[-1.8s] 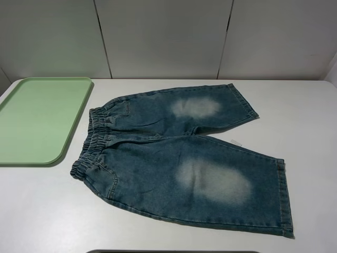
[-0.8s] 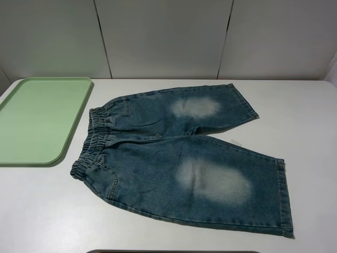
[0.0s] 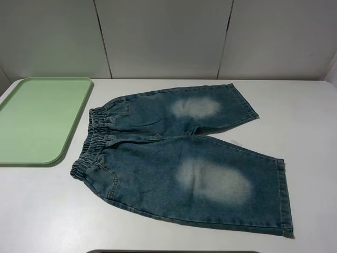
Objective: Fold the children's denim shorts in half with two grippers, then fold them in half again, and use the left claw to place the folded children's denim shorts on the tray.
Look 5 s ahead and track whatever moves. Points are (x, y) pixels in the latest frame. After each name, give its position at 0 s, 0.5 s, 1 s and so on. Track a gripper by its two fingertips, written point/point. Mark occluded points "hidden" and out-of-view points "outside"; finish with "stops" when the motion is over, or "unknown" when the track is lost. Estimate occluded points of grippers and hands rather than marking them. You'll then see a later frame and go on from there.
left gripper: outside outside (22, 199)/(11, 145) (38, 213)/(41, 156) (48, 213)/(56, 156) (53, 207)/(60, 152) (55, 205)/(62, 150) (62, 205)/(70, 152) (74, 207)/(84, 156) (89, 212)/(99, 166) (91, 210)/(102, 168)
right gripper: outside outside (271, 162)/(295, 111) (253, 208)/(255, 153) (254, 225)/(245, 170) (263, 236)/(254, 185) (267, 242)/(258, 193) (266, 241)/(257, 195) (263, 242)/(254, 197) (262, 243)/(254, 198) (261, 244)/(253, 199)

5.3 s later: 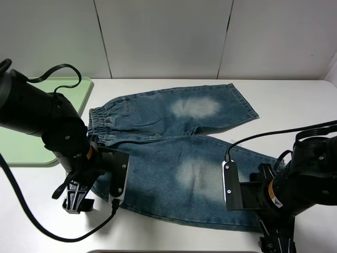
children's denim shorts: (183, 158) (183, 158) (184, 158) (183, 157) (183, 156) (179, 150) (173, 145) (171, 143) (169, 138) (162, 133) (156, 129)
left gripper: (92, 209)/(103, 169) (96, 199)/(105, 173) (102, 184)/(104, 180) (102, 184)/(104, 181) (102, 184)/(103, 181) (91, 182)/(93, 179) (72, 179)/(73, 175) (62, 178)/(63, 174) (63, 167)/(64, 163) (61, 161)/(63, 157) (62, 156)/(63, 153)
right gripper: (260, 244)/(253, 200) (258, 244)/(252, 200) (256, 240)/(251, 203) (249, 219)/(249, 215) (250, 216)/(249, 212) (253, 199)/(252, 196) (256, 186)/(255, 182) (261, 176)/(261, 173) (261, 147)/(261, 143) (248, 121)/(248, 117) (234, 105)/(234, 102)

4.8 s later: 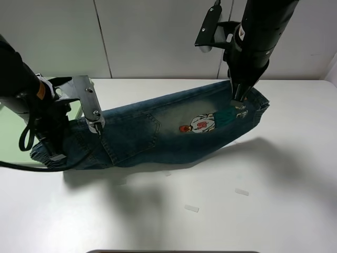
left gripper: (59, 158)/(60, 154) (68, 152)/(69, 149) (72, 141)/(73, 138) (73, 142)/(74, 138) (66, 139)/(62, 135) (57, 136)/(46, 131) (48, 132)/(30, 127) outside outside outside outside
right gripper: (237, 105)/(237, 102) (229, 103)/(229, 100) (225, 102)/(225, 98) (223, 101)/(223, 98) (221, 102)/(224, 99) (218, 104)/(225, 100) (216, 106)/(226, 101) (216, 109)/(236, 95) (216, 112)/(244, 90) (212, 110)/(242, 90) (208, 107)/(240, 90)

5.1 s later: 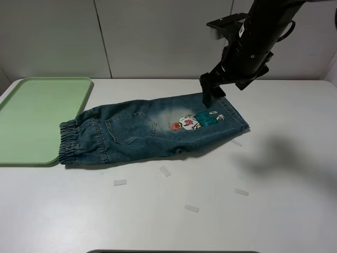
children's denim shorts: (150, 130) (150, 130) (150, 130) (150, 130) (150, 130) (150, 130) (150, 130) (153, 129) (163, 127) (183, 122) (209, 114)
right gripper: (207, 107)/(240, 90) (211, 104)/(240, 90) (216, 108)/(242, 96) (216, 116)/(241, 103) (222, 116)/(246, 106) (220, 116)/(242, 108) (222, 116)/(238, 109) (226, 113)/(234, 109) (236, 108)/(239, 106) (253, 93)/(257, 90) (275, 78)/(278, 76)

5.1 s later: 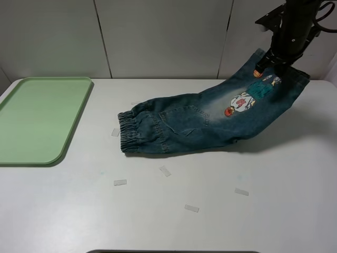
children's denim shorts: (213, 113) (236, 110) (249, 109) (251, 111) (235, 116) (220, 119) stops
right gripper: (279, 75)/(282, 73) (305, 72)/(308, 70) (311, 71)/(315, 69) (298, 71)/(301, 70) (249, 77)/(252, 76) (211, 94)/(216, 92) (191, 97)/(215, 90) (180, 97)/(218, 85) (184, 92)/(226, 76) (221, 108)/(266, 89) outside

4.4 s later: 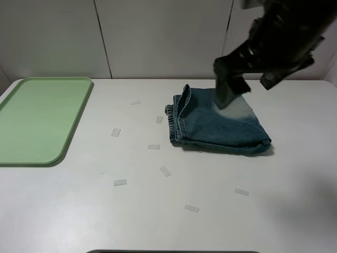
left gripper: outside outside outside outside outside outside outside outside (38, 97)/(0, 100) (121, 116)/(82, 119) (177, 123)/(140, 126)

